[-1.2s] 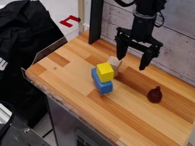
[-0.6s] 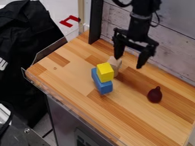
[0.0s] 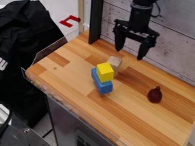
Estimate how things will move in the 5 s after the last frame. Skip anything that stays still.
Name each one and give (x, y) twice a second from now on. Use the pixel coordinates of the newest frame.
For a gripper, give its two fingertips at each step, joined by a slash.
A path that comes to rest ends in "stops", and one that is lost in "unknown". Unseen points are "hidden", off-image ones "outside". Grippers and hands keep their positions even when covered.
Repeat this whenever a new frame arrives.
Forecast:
square wooden block: (115, 62) (115, 62) (115, 62) (114, 62) (112, 62) (127, 58) (136, 59) (135, 70) (136, 81) (137, 86) (137, 87)
black robot gripper: (118, 51)/(139, 60) (108, 51)/(129, 59) (103, 56)/(124, 64) (100, 60)/(121, 67) (103, 63)/(118, 68) (118, 59)/(133, 64) (127, 59)/(142, 65) (126, 71)/(141, 77) (127, 82)/(142, 88) (127, 85)/(143, 93) (125, 85)/(145, 94)

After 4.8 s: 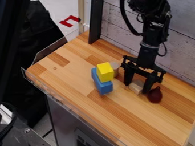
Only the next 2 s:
black robot gripper: (126, 85)/(144, 93) (125, 82)/(147, 92) (127, 71)/(150, 82) (124, 66)/(147, 77) (120, 60)/(144, 72)

